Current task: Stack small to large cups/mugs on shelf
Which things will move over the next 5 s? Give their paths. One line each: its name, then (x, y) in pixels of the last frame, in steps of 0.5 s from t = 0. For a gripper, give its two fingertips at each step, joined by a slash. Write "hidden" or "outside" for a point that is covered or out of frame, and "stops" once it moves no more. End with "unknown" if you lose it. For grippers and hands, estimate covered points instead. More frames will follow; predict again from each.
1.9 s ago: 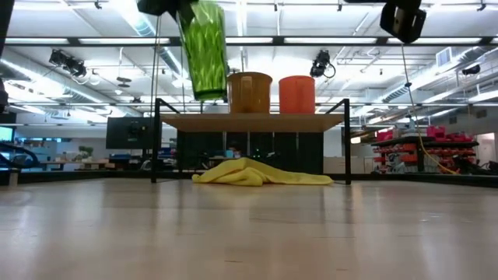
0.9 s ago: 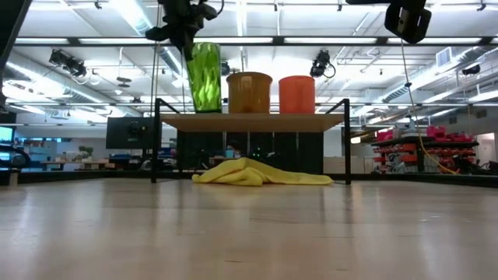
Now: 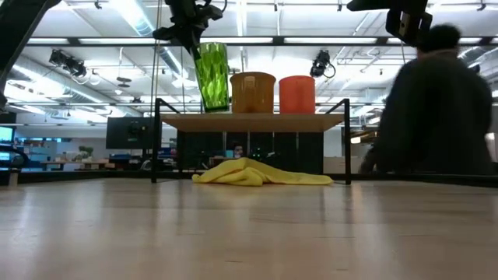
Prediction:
tall green textured glass: (213, 78) (212, 78) (192, 78) (190, 79) (198, 81) (203, 81) stops
robot's left gripper: (196, 59)/(197, 59) (196, 59)/(196, 59) (184, 56)/(185, 56) (174, 62)/(174, 62) (181, 59)/(181, 59) (188, 65)/(188, 65) (190, 64)/(194, 63) (195, 52)/(199, 50) (179, 20)/(184, 16) outside outside
robot's right gripper: outside/(350, 10) outside/(351, 9) outside/(351, 9) (345, 4)/(346, 14) (344, 5)/(344, 15) (342, 6)/(343, 16) (342, 6)/(343, 16) (342, 6)/(343, 16) (344, 4)/(345, 15) outside outside

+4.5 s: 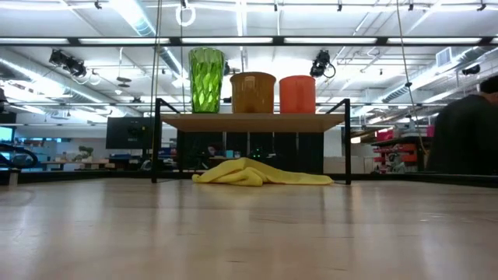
robot's left gripper: outside outside outside outside outside outside outside outside (122, 15)/(117, 5) (123, 49)/(120, 41) (118, 84)/(114, 78)
robot's right gripper: outside outside outside outside outside outside outside outside outside outside (431, 41)/(423, 48)

